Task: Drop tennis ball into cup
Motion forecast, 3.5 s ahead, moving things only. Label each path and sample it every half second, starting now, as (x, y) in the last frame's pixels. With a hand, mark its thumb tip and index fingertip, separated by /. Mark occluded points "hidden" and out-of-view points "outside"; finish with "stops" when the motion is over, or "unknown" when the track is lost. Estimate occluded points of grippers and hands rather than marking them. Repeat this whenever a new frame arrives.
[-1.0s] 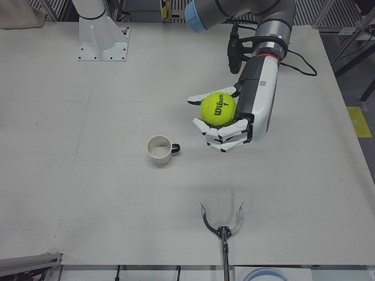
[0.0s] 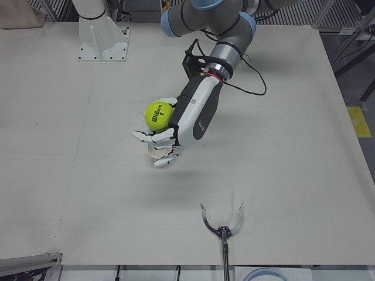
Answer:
yellow tennis ball: (159, 117) (152, 116) (145, 115) (144, 116) (143, 118) (145, 122) (155, 139) (161, 148)
five-fingered robot hand: (145, 114)/(134, 133) (139, 111)/(127, 132) (132, 109)/(121, 130) (131, 104)/(122, 139) (131, 99)/(125, 150) (131, 94)/(127, 160) (129, 93)/(127, 159) (128, 93)/(127, 159)

